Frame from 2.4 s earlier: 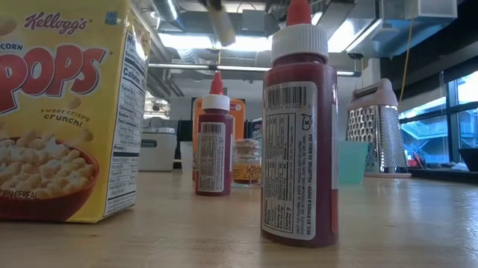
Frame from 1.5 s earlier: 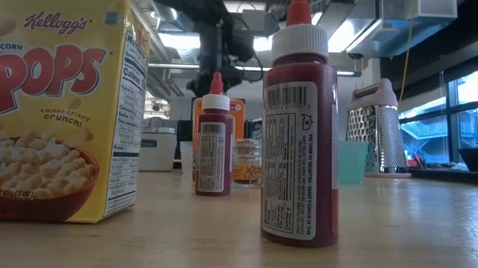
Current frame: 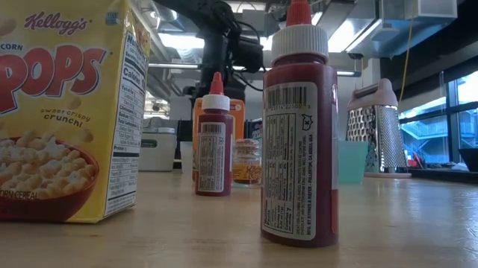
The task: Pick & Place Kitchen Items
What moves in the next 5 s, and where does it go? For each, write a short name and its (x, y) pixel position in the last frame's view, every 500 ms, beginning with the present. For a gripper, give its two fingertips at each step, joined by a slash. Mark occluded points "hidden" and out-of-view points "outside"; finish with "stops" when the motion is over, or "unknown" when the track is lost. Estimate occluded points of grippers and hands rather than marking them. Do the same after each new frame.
yellow squeeze bottle: hidden (185, 121) (193, 123) (197, 133) (196, 139) (196, 142) stops
left gripper: (212, 127)/(211, 128) (191, 113)/(180, 107) (194, 109)/(186, 110) (197, 120)/(188, 121) (196, 126)/(188, 127) (195, 130)/(187, 130) (195, 130)/(187, 131) (196, 132)/(189, 132) (196, 132)/(189, 133) (202, 134)/(184, 137) (198, 122)/(184, 123)

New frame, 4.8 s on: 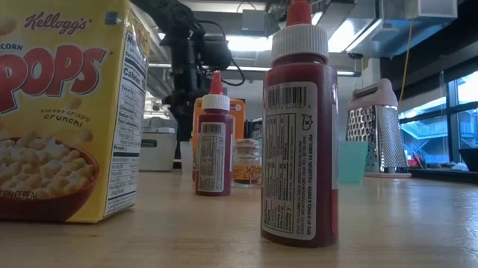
left gripper: (201, 132)/(184, 134) (194, 106)/(184, 107) outside outside outside outside outside outside outside outside outside
right gripper: outside outside outside outside outside outside outside (216, 42)/(222, 62) (215, 77)/(221, 88) (220, 90)/(226, 98) (228, 99)/(233, 106)

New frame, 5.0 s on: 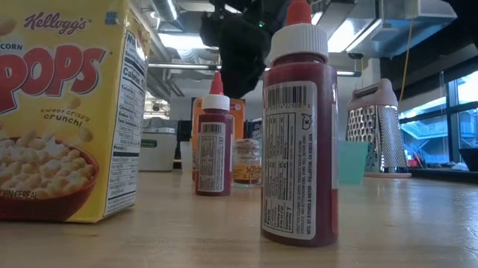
orange box: (218, 139) (218, 139) (217, 139) (212, 92) (231, 52) (276, 25) (292, 11) (324, 38) (336, 76) (327, 115) (329, 126)
right gripper: (228, 99)/(233, 106) (231, 106)/(235, 112) (229, 110)/(231, 113) (216, 71)/(220, 74) (228, 35)/(233, 39) (268, 13)/(273, 16) outside outside (331, 53)/(341, 55) (324, 90)/(332, 92) (327, 98)/(335, 100)

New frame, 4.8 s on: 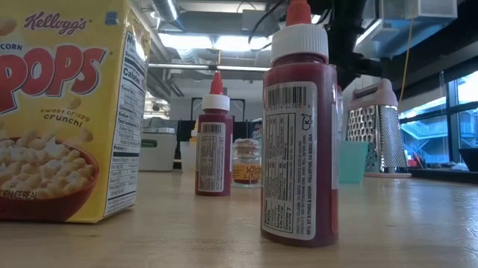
right gripper: (327, 97)/(335, 98) (327, 100)/(335, 102) (321, 106)/(329, 107) (315, 111)/(323, 113) (309, 116)/(317, 117) (305, 116)/(313, 118) (311, 115)/(318, 116) (320, 115)/(327, 116) (317, 117)/(324, 118) (309, 121)/(317, 123) (303, 127)/(314, 129)

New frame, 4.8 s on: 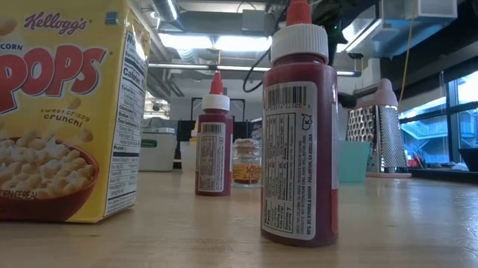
right gripper: (305, 127)/(312, 129) (300, 127)/(316, 130) (296, 110)/(313, 114) (291, 93)/(310, 98) (288, 80)/(307, 86) outside outside outside outside outside outside

